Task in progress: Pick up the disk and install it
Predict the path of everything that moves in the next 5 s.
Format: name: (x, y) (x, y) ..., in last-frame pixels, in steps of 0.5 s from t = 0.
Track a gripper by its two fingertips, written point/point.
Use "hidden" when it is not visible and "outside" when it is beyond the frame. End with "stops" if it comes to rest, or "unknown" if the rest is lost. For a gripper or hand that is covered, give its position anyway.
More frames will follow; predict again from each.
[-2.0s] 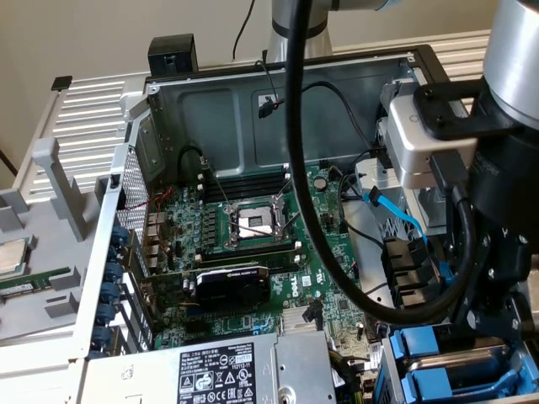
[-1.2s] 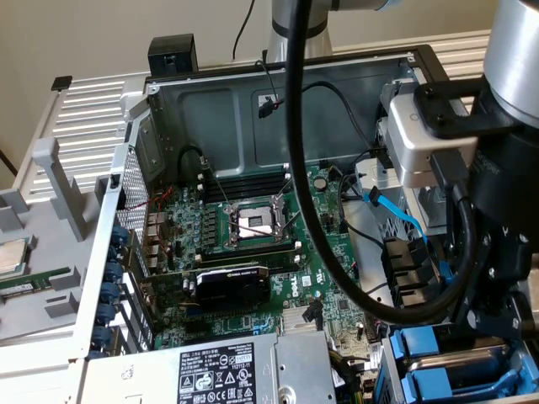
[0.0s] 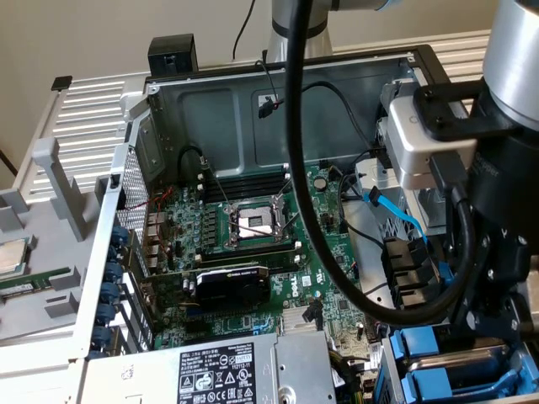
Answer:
black robot gripper: (472, 348)/(465, 332) (471, 348)/(464, 332) (471, 348)/(464, 332) (471, 348)/(465, 332) (472, 348)/(465, 332) (472, 348)/(465, 331) (473, 348)/(465, 329) (475, 346)/(467, 323) (478, 343)/(468, 317) (482, 338)/(471, 311) (487, 338)/(473, 303)

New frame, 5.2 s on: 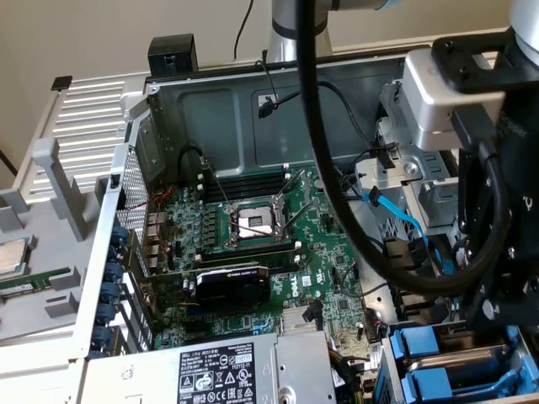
black robot gripper: (488, 338)/(474, 300) (494, 358)/(479, 315) (497, 370)/(482, 325) (497, 370)/(481, 324) (496, 369)/(480, 324) (496, 369)/(480, 323) (495, 370)/(479, 324) (495, 372)/(479, 326) (494, 374)/(478, 328) stops

